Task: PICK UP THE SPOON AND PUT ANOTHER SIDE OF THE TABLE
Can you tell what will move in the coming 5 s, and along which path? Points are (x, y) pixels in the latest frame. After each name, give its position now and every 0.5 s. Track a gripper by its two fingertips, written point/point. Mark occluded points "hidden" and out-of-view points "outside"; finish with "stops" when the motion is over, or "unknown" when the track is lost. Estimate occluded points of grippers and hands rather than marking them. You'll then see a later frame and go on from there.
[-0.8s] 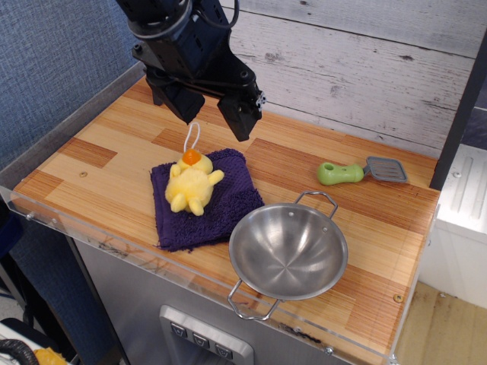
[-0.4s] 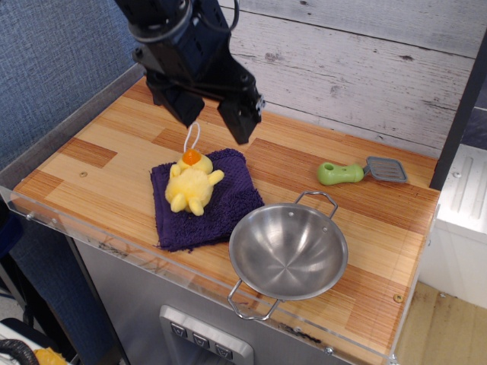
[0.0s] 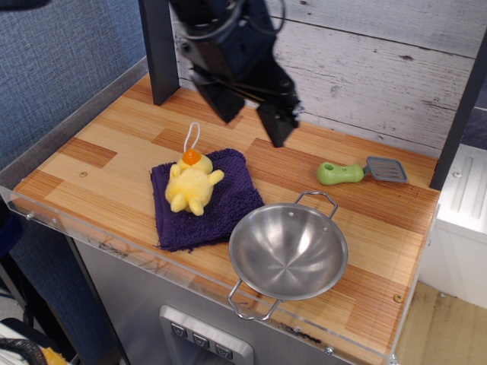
green-handled toy spatula: (361, 171) (361, 171) (361, 171) (361, 171) (361, 174) (362, 172) (370, 182) (387, 106) (299, 62) (199, 60) (125, 79)
black robot gripper: (227, 122)/(278, 146) (276, 125)/(316, 158) (304, 135)/(340, 166) (330, 153)/(364, 183) (345, 173)/(371, 201) (349, 178)/(364, 194) (355, 192)/(370, 206) (372, 113)/(389, 127) (284, 66)/(303, 78) (184, 65)/(205, 75) (109, 86)/(130, 95)

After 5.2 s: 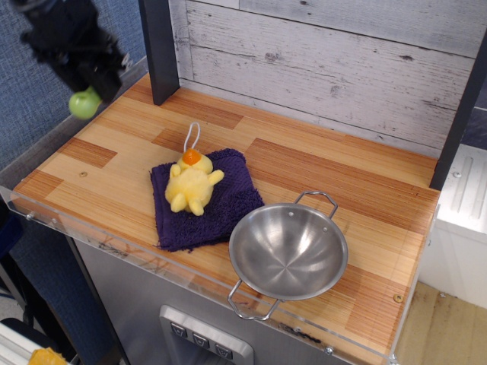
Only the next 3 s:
green-handled toy spatula: (104, 85) (111, 117) (119, 150) (119, 156) stops
black robot gripper: (88, 92)/(108, 101) (97, 125)/(115, 134) (105, 158)/(122, 167) (97, 164)/(127, 175) (93, 165)/(132, 177) (101, 106)/(143, 119) (109, 46)/(154, 60)

